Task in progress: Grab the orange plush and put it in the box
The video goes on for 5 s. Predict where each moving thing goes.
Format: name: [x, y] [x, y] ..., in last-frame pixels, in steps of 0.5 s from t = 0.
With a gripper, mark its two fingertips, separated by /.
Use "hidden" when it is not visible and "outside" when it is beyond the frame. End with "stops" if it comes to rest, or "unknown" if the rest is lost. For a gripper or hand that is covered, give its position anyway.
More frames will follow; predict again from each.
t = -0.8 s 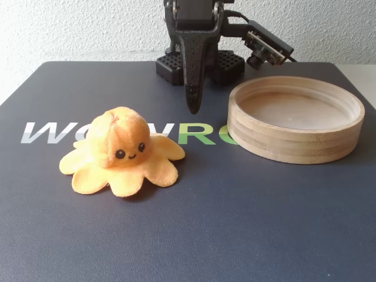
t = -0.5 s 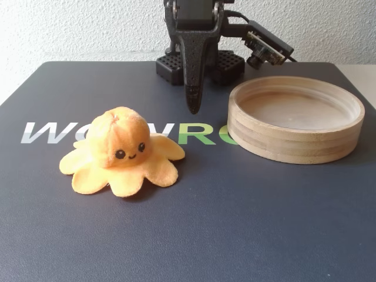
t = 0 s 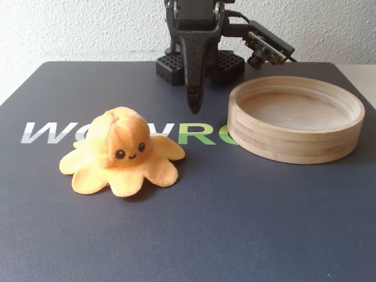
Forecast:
orange octopus plush: [122, 153] [122, 153] [122, 153] [121, 153] [121, 153] [152, 134] [270, 79] [283, 89] [288, 109] stops
black robot gripper: [194, 114]/[194, 110] [194, 114]/[194, 110] [189, 104]/[183, 96] [168, 105]/[168, 92] [105, 143]/[138, 125] [148, 128]/[159, 114] [270, 76]/[266, 71] [286, 64]/[279, 73] [265, 55]/[256, 77] [210, 68]/[208, 80] [175, 74]/[177, 81]

